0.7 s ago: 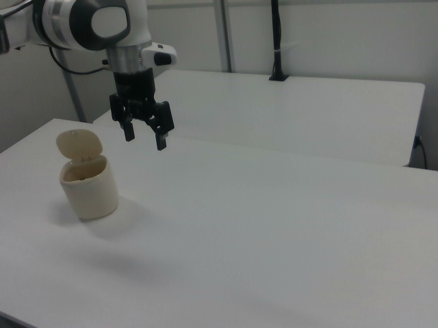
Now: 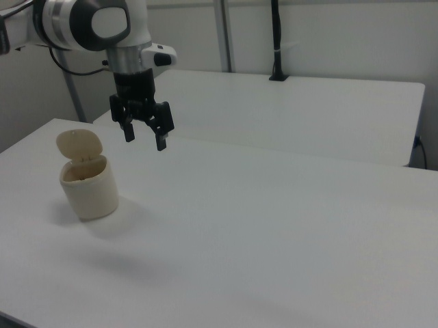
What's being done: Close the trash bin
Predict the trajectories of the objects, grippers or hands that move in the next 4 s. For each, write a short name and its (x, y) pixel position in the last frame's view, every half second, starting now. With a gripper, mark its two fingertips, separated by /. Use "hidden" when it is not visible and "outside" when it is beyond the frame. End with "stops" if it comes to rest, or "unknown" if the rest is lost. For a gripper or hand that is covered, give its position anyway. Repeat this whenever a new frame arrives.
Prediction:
cream trash bin lid: (79, 145) (79, 145) (79, 145) (79, 145) (80, 151) (81, 157) (82, 162) (83, 167) (83, 169)
gripper: (161, 149)/(132, 142) (149, 152)/(136, 150) (115, 126)/(114, 126) (86, 114)/(86, 114) (81, 122)/(81, 122) (78, 138)/(78, 138) (83, 166)/(83, 166) (83, 173)/(83, 173) (83, 173)/(83, 174)

